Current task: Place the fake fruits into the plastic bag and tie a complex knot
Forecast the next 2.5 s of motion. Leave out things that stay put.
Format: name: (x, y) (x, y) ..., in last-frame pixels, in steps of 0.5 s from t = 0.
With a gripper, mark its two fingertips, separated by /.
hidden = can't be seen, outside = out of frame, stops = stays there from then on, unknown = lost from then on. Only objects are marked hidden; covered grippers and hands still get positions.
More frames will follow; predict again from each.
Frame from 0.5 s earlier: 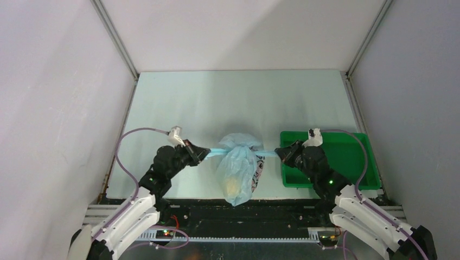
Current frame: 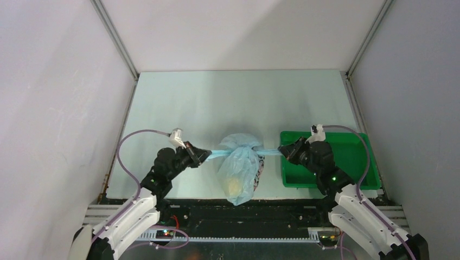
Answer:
robot's left gripper: (209, 150)/(209, 150) (199, 151)/(208, 149) (188, 139)/(204, 137) (164, 127)/(184, 125) (139, 125)/(163, 123) (138, 126)/(162, 123)
robot's right gripper: (281, 147)/(281, 147) (280, 153)/(283, 154) (283, 146)/(300, 147) (305, 133)/(325, 136) (316, 130)/(338, 129) (317, 130)/(339, 130)

